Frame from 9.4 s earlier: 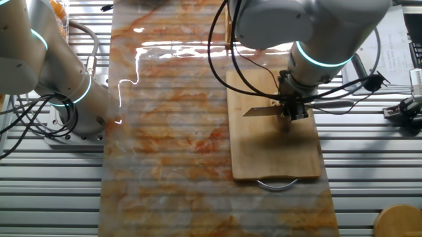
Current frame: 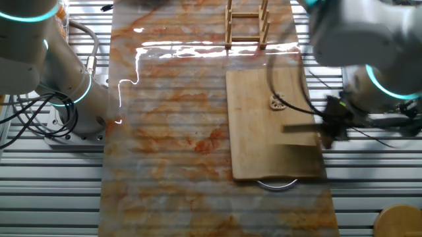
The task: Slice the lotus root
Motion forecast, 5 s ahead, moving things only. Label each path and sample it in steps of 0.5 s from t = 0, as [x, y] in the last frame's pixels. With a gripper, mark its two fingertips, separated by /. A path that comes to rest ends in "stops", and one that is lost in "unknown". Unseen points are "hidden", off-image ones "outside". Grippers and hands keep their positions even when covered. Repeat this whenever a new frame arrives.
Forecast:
kitchen knife: [344, 126] [317, 108] [309, 103] [302, 100] [301, 104] [302, 106] [300, 108] [300, 111] [299, 110] [294, 109] [294, 110]
lotus root chunk: [326, 137] [300, 121] [293, 119] [288, 118] [288, 122] [289, 123] [289, 123] [289, 123] [287, 123] [284, 123] [284, 123]
gripper: [322, 130]/[322, 130] [293, 110]/[293, 111] [286, 106]/[286, 107] [282, 110]/[282, 110] [282, 116]/[283, 117] [283, 117]/[283, 117] [283, 116]/[283, 117] [282, 117]/[283, 119] [282, 115]/[284, 120] [274, 120]/[275, 121] [275, 122]/[275, 122]

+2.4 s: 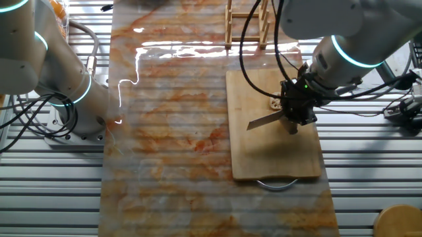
kitchen knife: [302, 106] [300, 107] [299, 110] [300, 111] [295, 109] [294, 110] [298, 113] [302, 115] [304, 115] [302, 117] [298, 118]
gripper: [283, 117]/[283, 117] [283, 117]/[283, 117] [282, 117]/[282, 117] [282, 115]/[285, 120] [276, 120]/[276, 120] [275, 122]/[275, 122] [276, 126]/[276, 126] [277, 129]/[277, 129] [280, 128]/[280, 128] [280, 129]/[280, 129] [272, 130]/[272, 130]

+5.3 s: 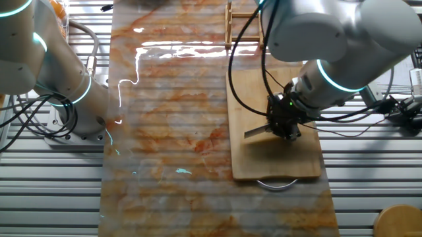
gripper: [269, 130]/[269, 130] [266, 130]/[266, 130] [275, 130]/[275, 130] [272, 130]/[272, 130] [268, 128]/[269, 128] [267, 126]/[268, 126] [267, 126]/[268, 126] [267, 124]/[269, 128] [273, 121]/[275, 128] [273, 124]/[274, 126] [276, 124]/[277, 125]

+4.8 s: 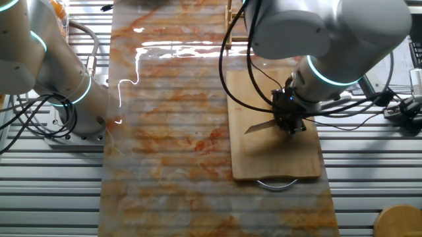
lotus root chunk: [284, 122] [287, 123] [289, 125] [288, 125] [286, 125] [284, 125] [282, 125] [280, 126] [279, 128] stops
gripper: [276, 124]/[276, 124] [282, 120]/[285, 126] [290, 118]/[292, 124] [298, 117]/[300, 121] [302, 118]/[302, 119] [295, 117]/[295, 117] [288, 117]/[289, 117] [286, 118]/[286, 118] [282, 121]/[282, 121] [279, 123]/[280, 123] [272, 127]/[272, 127]

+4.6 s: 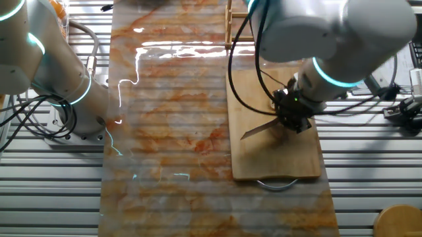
kitchen knife: [290, 115] [290, 116] [290, 118] [296, 115] [297, 112] [304, 111] [303, 113] [301, 115] [298, 116] stops
lotus root chunk: [278, 128] [277, 129] [276, 130] [281, 128] [284, 125] [291, 123] [290, 124] [288, 126] [285, 128] stops
gripper: [279, 123]/[280, 123] [272, 126]/[272, 127] [275, 127]/[275, 127] [283, 124]/[283, 124] [286, 119]/[286, 120] [296, 117]/[296, 118] [290, 120]/[290, 121] [286, 123]/[286, 123] [282, 125]/[283, 125] stops

